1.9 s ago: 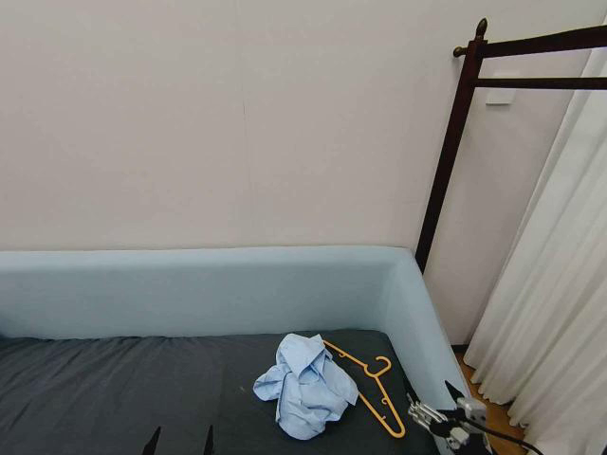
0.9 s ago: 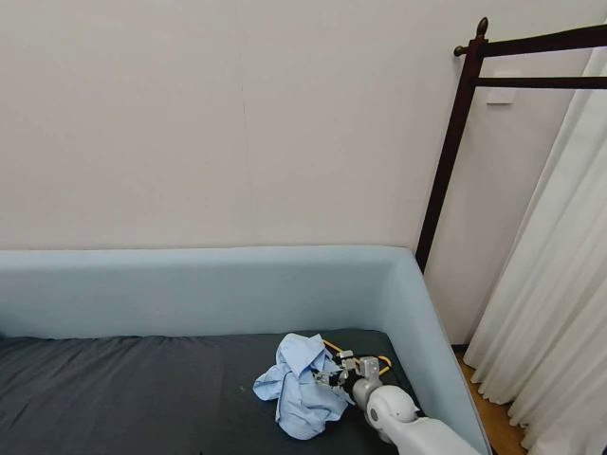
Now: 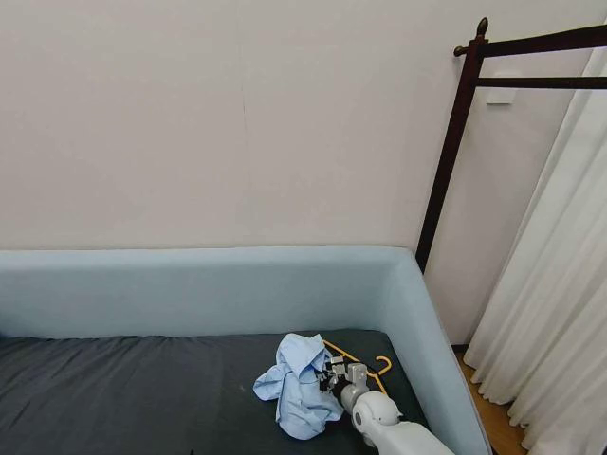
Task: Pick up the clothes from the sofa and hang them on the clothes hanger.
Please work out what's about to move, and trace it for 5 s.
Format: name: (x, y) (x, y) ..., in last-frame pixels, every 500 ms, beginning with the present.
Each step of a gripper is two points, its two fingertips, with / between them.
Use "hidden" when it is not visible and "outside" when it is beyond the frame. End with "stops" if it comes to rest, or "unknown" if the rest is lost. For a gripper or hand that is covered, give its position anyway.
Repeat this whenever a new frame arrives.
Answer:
light blue shirt: (306, 387) (303, 386) (288, 355) (302, 306) (316, 257) (307, 244) (283, 256) (281, 296) (294, 351) (301, 389) (300, 391)
robot's left gripper: outside outside/(188, 452) outside/(190, 446) outside/(189, 445) (143, 453)/(192, 444) outside/(192, 447) outside/(186, 450) outside/(187, 453) outside outside outside
robot's right gripper: (319, 370)/(317, 370) (315, 344)/(315, 344) (303, 243)/(303, 243) (298, 155)/(298, 155) (319, 87)/(319, 87) (303, 72)/(303, 72) (310, 90)/(309, 90) (306, 108)/(306, 108) (342, 352)/(342, 352) outside (391, 445)/(380, 450)

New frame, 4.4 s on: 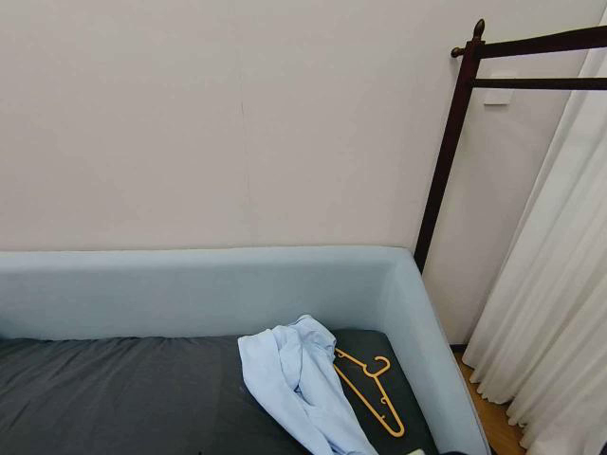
light blue shirt: (302, 389) (300, 391) (300, 391) (300, 391) (300, 391) (300, 391) (300, 391) (299, 390) (296, 389) (256, 319) (269, 385)
robot's right gripper: outside (389, 452)/outside (387, 390)/(361, 397) (328, 327)/(302, 333) (311, 326)/(286, 331) (317, 339)/(294, 343) (306, 377)/(293, 380) (303, 375)/(302, 375) (295, 342)/(295, 342) (248, 250)/(248, 250) (322, 348)/(322, 348)

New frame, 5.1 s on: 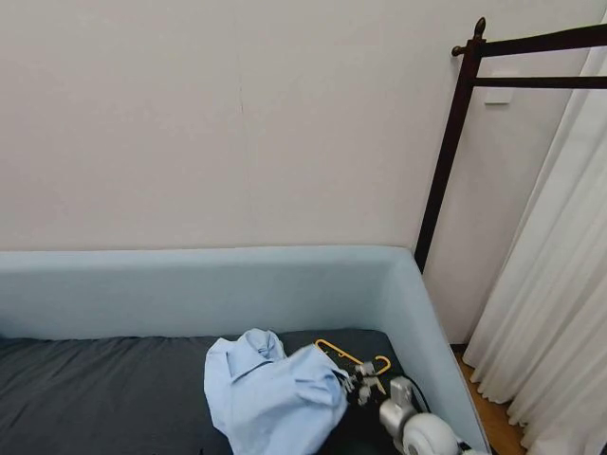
light blue shirt: (272, 398) (296, 403) (299, 405) (299, 405) (299, 405) (299, 405) (299, 405) (299, 404) (298, 402) (282, 374) (269, 344)
robot's left gripper: outside/(199, 453) outside (160, 453)/(203, 449) outside outside outside outside outside outside outside/(187, 446) (130, 440)/(174, 426)
robot's right gripper: (335, 370)/(335, 370) (382, 387)/(378, 388) (407, 362)/(387, 368) (323, 381)/(294, 395) (287, 379)/(259, 393) (280, 375)/(259, 393) (286, 377)/(272, 391) (284, 383)/(282, 385) (284, 365)/(284, 365) (289, 293)/(289, 293) (265, 204)/(264, 204)

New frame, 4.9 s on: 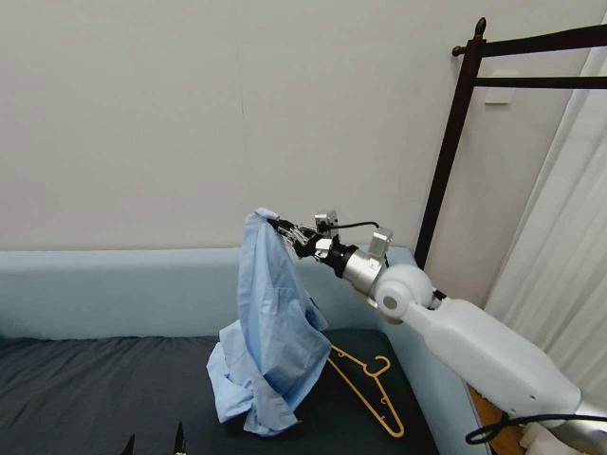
light blue shirt: (270, 337) (262, 370) (271, 401) (280, 382) (276, 341) (274, 331) (280, 361) (285, 391) (283, 393) stops
robot's left gripper: (135, 440)/(178, 427) (118, 438)/(163, 421) (141, 403)/(182, 396) (150, 352)/(188, 350) (136, 382)/(176, 373) (106, 395)/(148, 382) (135, 356)/(173, 361) (154, 356)/(188, 367) (187, 359)/(202, 386) (234, 350)/(239, 379) (261, 369)/(265, 396)
robot's right gripper: (273, 219)/(273, 219) (254, 206)/(254, 206) (319, 382)/(319, 383) (337, 292)/(337, 292) (282, 186)/(281, 186) (270, 306)/(270, 306) (322, 325)/(322, 325) (354, 344)/(354, 344) (328, 351)/(328, 351) (333, 358)/(333, 358) (330, 365)/(330, 365)

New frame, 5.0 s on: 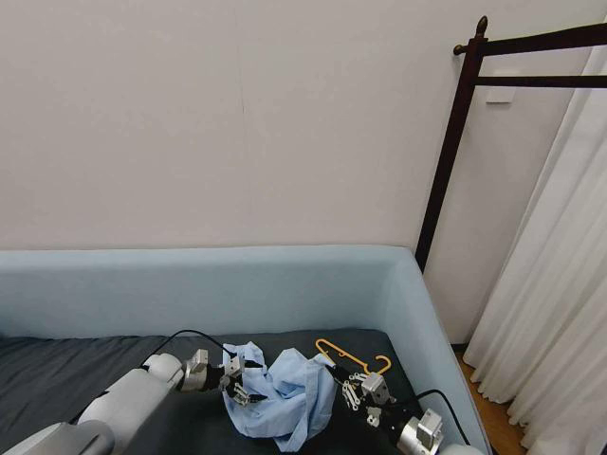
light blue shirt: (281, 396) (281, 397) (281, 398) (282, 398) (282, 398) (282, 398) (282, 396) (283, 376) (264, 335) (245, 294) (250, 274)
robot's left gripper: (261, 369)/(265, 396) (263, 383)/(268, 401) (266, 391)/(267, 393) (264, 375)/(267, 387) (266, 387)/(270, 405) (266, 407)/(266, 407) (266, 375)/(266, 375) (249, 324)/(249, 325) (215, 245)/(215, 245) (178, 193)/(178, 193) (166, 193)/(166, 193)
robot's right gripper: (330, 365)/(330, 365) (331, 374)/(331, 374) (329, 377)/(328, 377) (333, 378)/(333, 378) (337, 377)/(337, 377) (334, 370)/(334, 370) (333, 372)/(333, 372) (355, 335)/(355, 336) (344, 268)/(344, 268) (331, 187)/(331, 187) (313, 160)/(313, 160)

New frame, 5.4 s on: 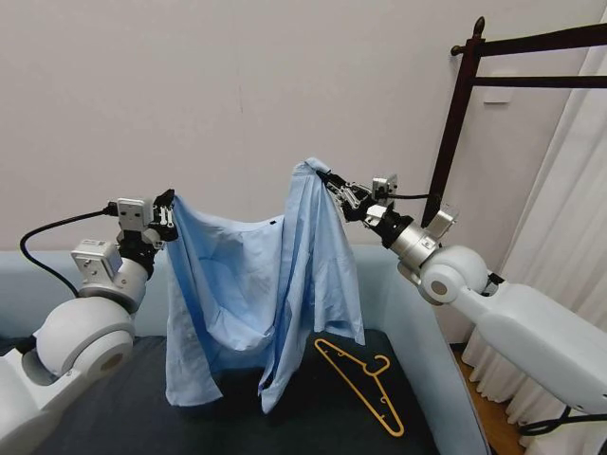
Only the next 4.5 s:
light blue shirt: (262, 288) (257, 326) (245, 372) (245, 376) (245, 379) (246, 382) stops
orange plastic hanger: (365, 384) (365, 384) (365, 384) (365, 384) (365, 384) (365, 384) (365, 384) (366, 376) (369, 355) (372, 335)
robot's left gripper: (170, 193)/(170, 193) (178, 226)/(179, 226) (186, 280)/(186, 280) (188, 290)/(188, 290) (198, 293)/(198, 293) (215, 304)/(215, 304) stops
robot's right gripper: (323, 172)/(323, 172) (321, 217)/(321, 217) (326, 312)/(325, 312) (350, 338)/(343, 352) (381, 356)/(357, 366) (390, 373)/(366, 379) (397, 383)/(373, 388) (390, 387)/(377, 389) (388, 391)/(387, 392) (395, 355)/(394, 355)

